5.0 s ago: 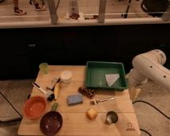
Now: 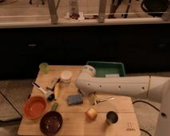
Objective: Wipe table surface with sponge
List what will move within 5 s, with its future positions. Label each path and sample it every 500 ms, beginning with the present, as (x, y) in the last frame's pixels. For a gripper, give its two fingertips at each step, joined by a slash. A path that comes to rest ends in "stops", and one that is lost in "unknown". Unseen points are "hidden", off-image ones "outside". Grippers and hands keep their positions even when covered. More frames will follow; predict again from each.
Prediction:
blue sponge: (75, 100) (75, 100) (75, 100) (75, 100) (75, 101) (75, 102) (75, 103) (76, 104) (76, 105) (76, 106) (76, 107)
robot's right gripper: (92, 103)/(81, 89) (90, 105)/(79, 91) (89, 105)/(77, 93) (88, 105)/(76, 93) (88, 104)/(76, 93) (87, 105)/(75, 94) (87, 105)/(76, 95) (86, 104)/(77, 97) (84, 103)/(78, 98) (80, 103)/(79, 103) (80, 105)/(79, 104)

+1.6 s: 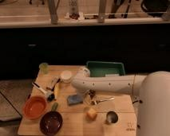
blue sponge: (75, 100) (75, 101) (75, 102) (75, 103) (76, 104) (76, 105) (76, 106) stops
robot's right gripper: (88, 105)/(76, 93) (87, 104)/(75, 93) (87, 105)/(75, 94) (86, 105)/(76, 96) (85, 104)/(78, 98) (84, 103)/(78, 98) (80, 103)/(79, 103) (80, 105)/(79, 105) stops

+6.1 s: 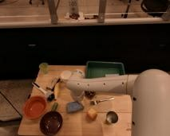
blue sponge: (75, 107) (73, 101) (68, 101) (66, 105) (73, 108) (75, 102) (71, 100) (71, 105) (73, 106) (77, 102) (73, 100)
robot's right gripper: (78, 104)/(77, 103) (77, 99)/(76, 98) (70, 96)/(69, 96) (68, 103)/(67, 102) (77, 105)/(76, 105) (80, 97)/(79, 97) (71, 96)/(70, 95) (68, 101)/(67, 101) (78, 104)/(77, 104) (81, 98)/(80, 97) (74, 96)/(73, 95)

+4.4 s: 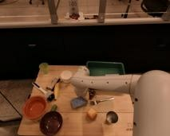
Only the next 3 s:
blue sponge: (79, 103) (73, 99) (73, 104) (74, 110) (72, 107) (71, 104) (70, 102)
robot's right gripper: (82, 99)/(81, 99) (75, 95)/(74, 95) (70, 100)/(69, 100) (75, 106)/(74, 106) (81, 99)/(80, 99) (75, 97)/(74, 97) (72, 99)/(71, 99)

